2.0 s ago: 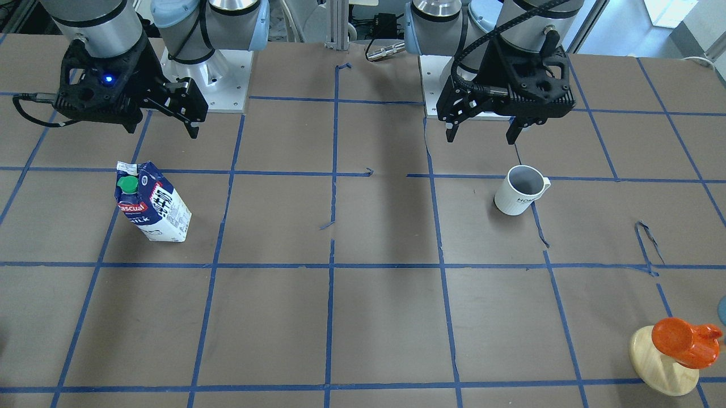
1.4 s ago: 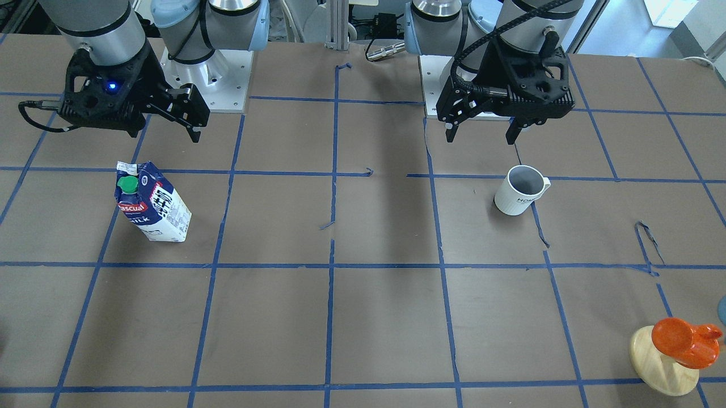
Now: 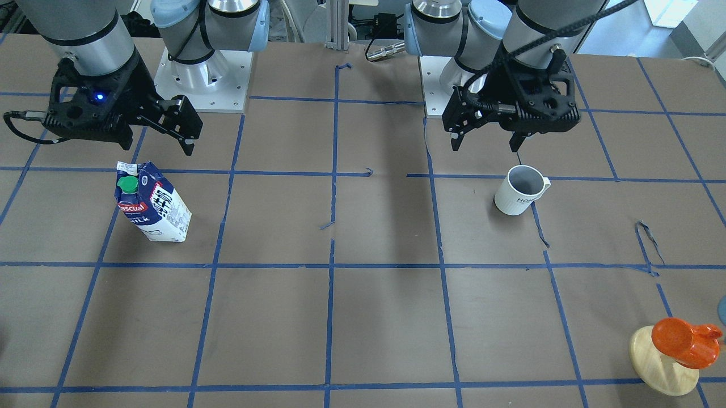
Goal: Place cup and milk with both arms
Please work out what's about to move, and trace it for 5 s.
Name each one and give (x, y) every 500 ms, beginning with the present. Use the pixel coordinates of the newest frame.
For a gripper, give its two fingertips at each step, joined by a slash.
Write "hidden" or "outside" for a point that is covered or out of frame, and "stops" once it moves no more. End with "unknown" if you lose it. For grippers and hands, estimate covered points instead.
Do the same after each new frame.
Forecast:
white mug: (521, 190) (521, 190) (521, 190) (518, 190) (515, 190) (492, 204) (448, 207) (389, 203) (330, 198) stops
robot's left gripper: (509, 148)/(456, 148) (525, 174)/(482, 177) (521, 181)/(484, 186) (514, 179)/(482, 184) (500, 186)/(496, 187) (495, 195)/(493, 195) (414, 199)/(412, 200) (330, 194)/(328, 194) (311, 188)/(309, 188) (318, 189)/(315, 189) (330, 188)/(307, 189)
robot's right gripper: (188, 150)/(131, 145) (190, 152)/(134, 147) (189, 155)/(133, 150) (189, 154)/(134, 148) (187, 154)/(132, 148) (156, 164)/(101, 162) (148, 180)/(96, 180) (152, 191)/(104, 192) (155, 189)/(109, 190) (150, 184)/(109, 184) (148, 185)/(111, 184)

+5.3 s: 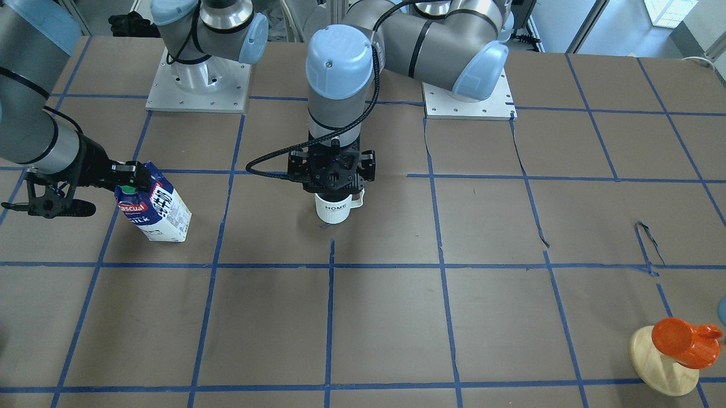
blue and white milk carton: (153, 204) (173, 206) (194, 207) (217, 208) (257, 202) (282, 202) (290, 202) stops
robot's left gripper: (352, 187)/(309, 186) (415, 163)/(363, 158) (478, 137)/(422, 132) (518, 138)/(461, 135) (523, 140)/(466, 136) stops
robot's right gripper: (149, 186)/(117, 186) (146, 190)/(129, 190) (147, 190)/(128, 190) (216, 188)/(198, 190) (262, 180)/(244, 182) (287, 179)/(269, 182) (291, 182)/(274, 184) (291, 181)/(274, 182) (292, 181)/(271, 182) (284, 181)/(237, 181) (205, 164)/(149, 163)

